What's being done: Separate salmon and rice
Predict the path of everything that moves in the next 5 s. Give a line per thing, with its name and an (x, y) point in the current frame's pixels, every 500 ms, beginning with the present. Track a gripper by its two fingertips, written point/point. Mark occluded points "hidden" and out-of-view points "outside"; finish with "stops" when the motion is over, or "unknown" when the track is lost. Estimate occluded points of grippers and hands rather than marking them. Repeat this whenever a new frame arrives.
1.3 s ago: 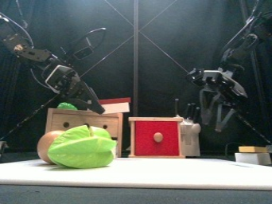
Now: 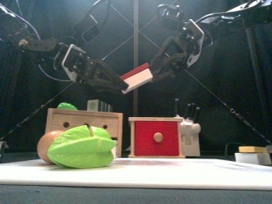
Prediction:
red toy salmon slice: (135, 72) (135, 71) (138, 71) (143, 71) (148, 70) (149, 71) (150, 75) (151, 73) (154, 77) (154, 79) (153, 80)
white toy rice block: (137, 81) (137, 80) (140, 80) (145, 80) (150, 80) (151, 81) (151, 84) (151, 81) (151, 84) (148, 85) (145, 85)
left gripper: (126, 88)/(122, 91) (127, 87)/(123, 91) (130, 87)/(125, 91) (135, 87)/(130, 91) (141, 87)/(135, 91) (141, 88)/(135, 91) (140, 88)/(135, 92) (140, 83)/(134, 87) (139, 82)/(134, 86) (137, 79)/(132, 84) (135, 77)/(130, 82)
right gripper: (150, 71)/(152, 81) (152, 69)/(153, 80) (151, 65)/(154, 76) (146, 61)/(153, 72) (139, 69)/(148, 76) (140, 74)/(144, 77) (142, 76)/(145, 79) (144, 73)/(147, 76) (148, 75)/(150, 78) (149, 75)/(152, 78) (150, 75)/(153, 78)

